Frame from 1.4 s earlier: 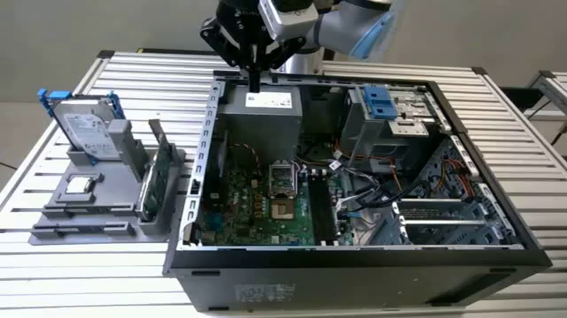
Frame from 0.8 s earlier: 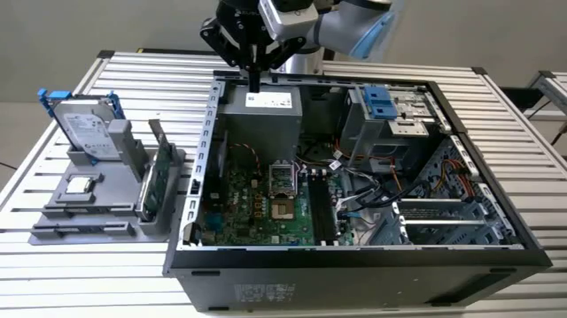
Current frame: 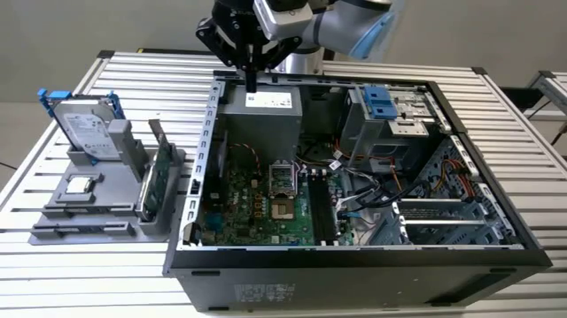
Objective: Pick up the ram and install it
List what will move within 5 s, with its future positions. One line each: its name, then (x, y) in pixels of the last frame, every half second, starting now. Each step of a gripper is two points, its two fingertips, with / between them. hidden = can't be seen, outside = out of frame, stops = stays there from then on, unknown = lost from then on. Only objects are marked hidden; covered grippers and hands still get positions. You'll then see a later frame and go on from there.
gripper: (253, 89)/(253, 89) (251, 89)/(251, 89) (248, 89)/(248, 89) (245, 89)/(245, 89) (242, 89)/(242, 89) (239, 89)/(239, 89) (235, 88)/(235, 88) (232, 88)/(232, 88) (229, 88)/(229, 88) (225, 88)/(225, 88) (222, 88)/(222, 88)

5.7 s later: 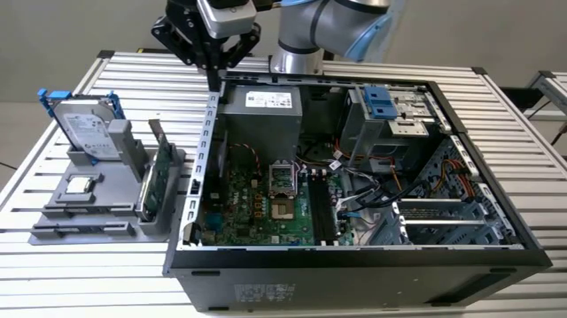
gripper: (218, 88)/(218, 88) (214, 88)/(214, 88) (211, 88)/(211, 88) (207, 88)/(207, 88) (204, 88)/(204, 88) (201, 88)/(201, 88) (197, 88)/(197, 88) (194, 87)/(194, 87) (190, 87)/(190, 87) (187, 87)/(187, 87) (183, 87)/(183, 87)

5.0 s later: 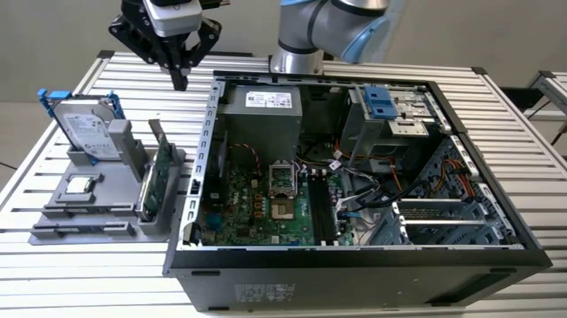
gripper: (183, 87)/(183, 87) (179, 87)/(179, 87) (176, 87)/(176, 87) (171, 87)/(171, 87) (167, 87)/(167, 87) (164, 87)/(164, 87) (159, 87)/(159, 87) (155, 86)/(155, 86) (151, 86)/(151, 86) (147, 86)/(147, 86) (142, 86)/(142, 86)

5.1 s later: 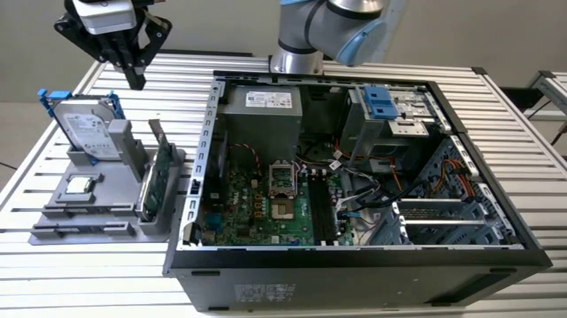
gripper: (141, 86)/(141, 86) (137, 86)/(137, 86) (132, 86)/(132, 86) (127, 86)/(127, 86) (123, 86)/(123, 86) (118, 86)/(118, 86) (113, 85)/(113, 85) (108, 85)/(108, 85) (104, 85)/(104, 85) (98, 85)/(98, 85) (93, 85)/(93, 85)

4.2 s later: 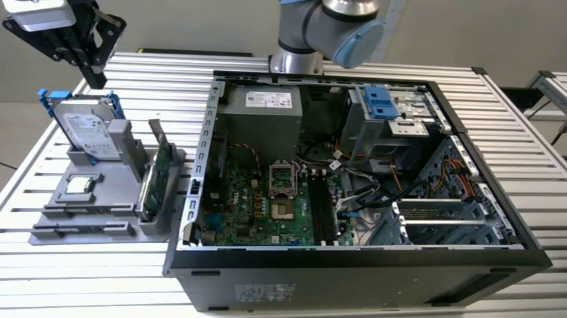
gripper: (101, 85)/(101, 85) (96, 85)/(96, 85) (91, 85)/(91, 85) (86, 85)/(86, 85) (80, 85)/(80, 85) (75, 85)/(75, 85) (69, 84)/(69, 84) (66, 84)/(66, 84) stops

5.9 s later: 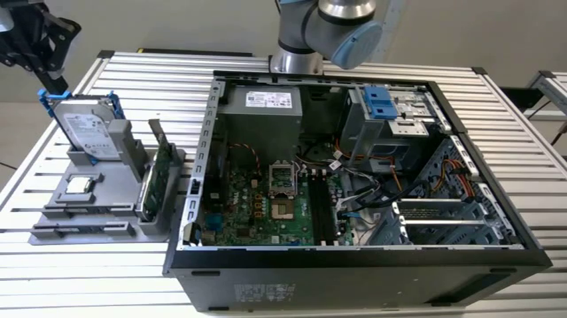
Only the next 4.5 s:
gripper: (61, 91)/(61, 91) (59, 93)/(59, 93) (58, 95)/(58, 95) (56, 98)/(56, 98) (54, 101)/(54, 101) (52, 103)/(52, 103) (50, 106)/(50, 106) (49, 108)/(49, 108) (46, 111)/(46, 111) (44, 113)/(44, 113)

